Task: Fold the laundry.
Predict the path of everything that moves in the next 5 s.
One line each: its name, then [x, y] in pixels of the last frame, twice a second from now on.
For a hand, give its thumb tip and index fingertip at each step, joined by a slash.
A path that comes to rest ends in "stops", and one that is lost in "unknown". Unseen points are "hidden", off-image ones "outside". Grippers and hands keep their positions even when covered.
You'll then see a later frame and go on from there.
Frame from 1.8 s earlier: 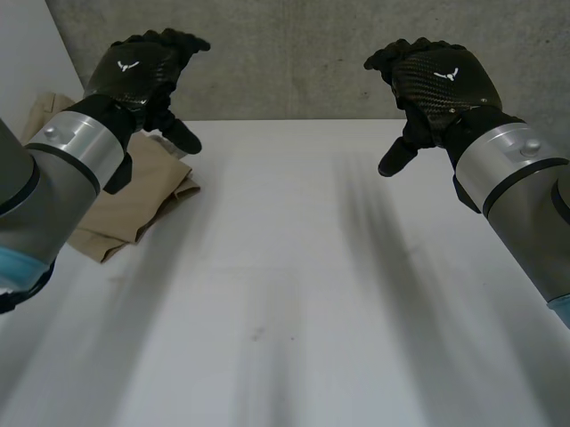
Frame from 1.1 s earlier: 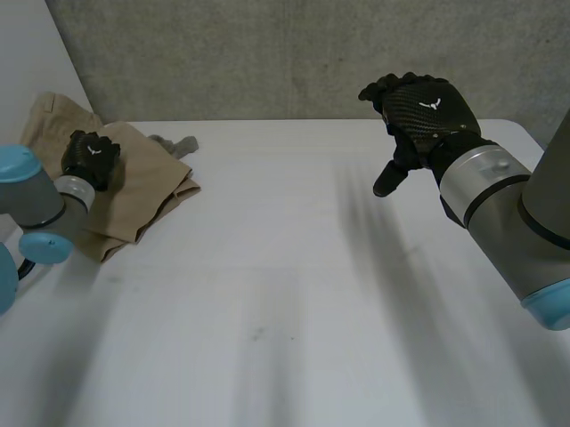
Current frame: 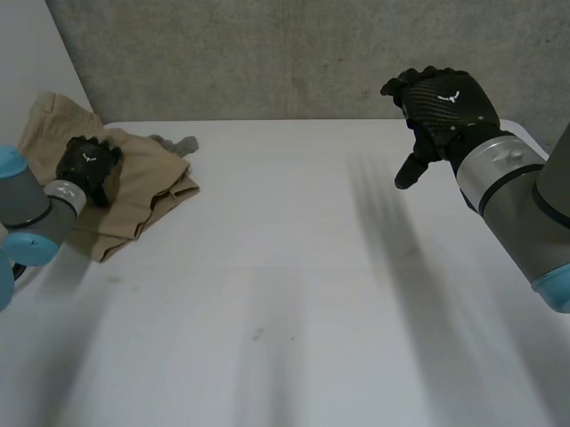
khaki shorts: [105, 178] [126, 173] [203, 206] [280, 238] [356, 271] [328, 235] [296, 230] [283, 228] [300, 258] [318, 287] [331, 311]
left robot hand: [104, 204]/[118, 152] [155, 141]/[170, 94] [182, 197]/[196, 154] [210, 254]/[221, 214] [237, 310]/[247, 274] [226, 132]/[234, 98] [231, 181]/[248, 142] [224, 184]/[245, 147] [213, 207]/[238, 153] [201, 231]/[231, 158] [191, 252]/[222, 172]
right robot hand: [400, 184]/[383, 92] [409, 171]/[395, 78] [400, 188]/[384, 119] [392, 205]/[373, 160] [383, 222]/[362, 201] [408, 133]/[388, 96] [404, 228]/[363, 165] [365, 230]/[345, 197] [371, 230]/[342, 186] [377, 231]/[339, 176] [377, 234]/[335, 174]

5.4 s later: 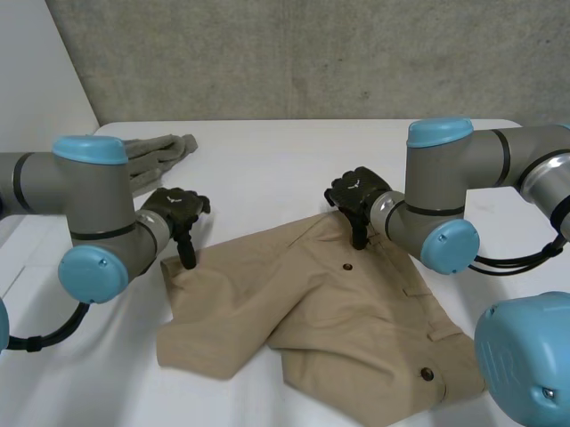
khaki shorts: [331, 311] [325, 294] [319, 278] [283, 18] [287, 164] [305, 255] [310, 282] [310, 286] [310, 284] [309, 280] [308, 276]
left robot hand: [190, 265]/[208, 210] [190, 224]/[203, 185] [190, 182]/[198, 160] outside [197, 218]/[211, 193] [183, 356]/[220, 311] [214, 257]/[245, 210] [236, 231]/[253, 205] [217, 243]/[230, 222] [204, 317]/[222, 280] [194, 407]/[221, 350]
right robot hand: [359, 246]/[330, 201] [364, 209]/[340, 175] [369, 172]/[349, 149] outside [388, 206]/[365, 178] [437, 337]/[390, 304] [461, 362]/[405, 325] [462, 374]/[405, 335] [456, 367]/[402, 326] [451, 351]/[402, 307] [447, 334]/[403, 288]

